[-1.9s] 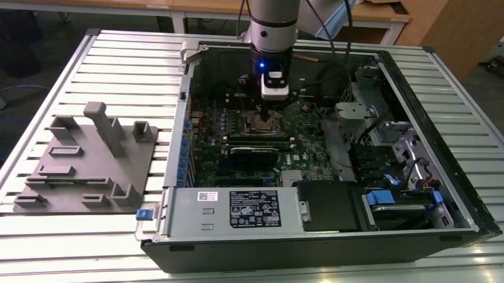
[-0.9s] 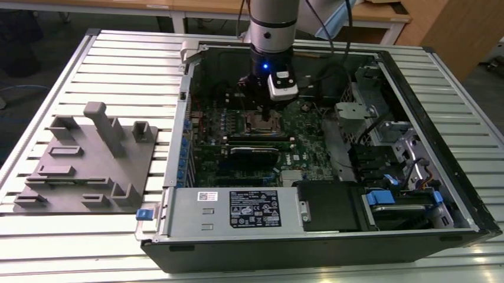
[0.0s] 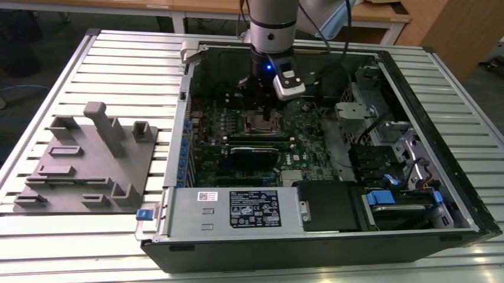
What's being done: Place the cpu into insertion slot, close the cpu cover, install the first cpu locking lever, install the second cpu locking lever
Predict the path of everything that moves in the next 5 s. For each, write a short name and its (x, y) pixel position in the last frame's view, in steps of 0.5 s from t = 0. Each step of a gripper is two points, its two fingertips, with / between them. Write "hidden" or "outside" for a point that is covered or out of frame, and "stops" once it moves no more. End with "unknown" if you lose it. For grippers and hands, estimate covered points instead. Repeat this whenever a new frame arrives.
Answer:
metal cpu locking lever: (270, 123) (270, 123) (270, 123) (270, 123) (269, 123) (266, 125) (264, 126) (261, 127) stops
gripper: (267, 121)/(267, 121) (267, 121)/(267, 121) (267, 121)/(267, 121) (266, 121)/(266, 121) (264, 121)/(264, 121) (263, 122)/(263, 122) (259, 123)/(259, 123) (254, 123)/(254, 123) (252, 125)/(252, 125) stops

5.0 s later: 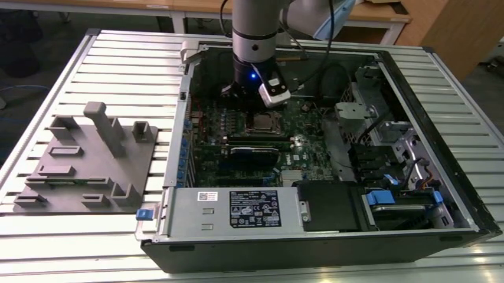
gripper: (251, 126)/(250, 126) (250, 126)/(250, 126) (250, 126)/(250, 126) (250, 127)/(250, 127) (250, 127)/(250, 127) (250, 125)/(250, 125) (251, 123)/(251, 123) (252, 123)/(252, 123) (258, 123)/(258, 123) (264, 123)/(264, 123) (264, 122)/(264, 122)

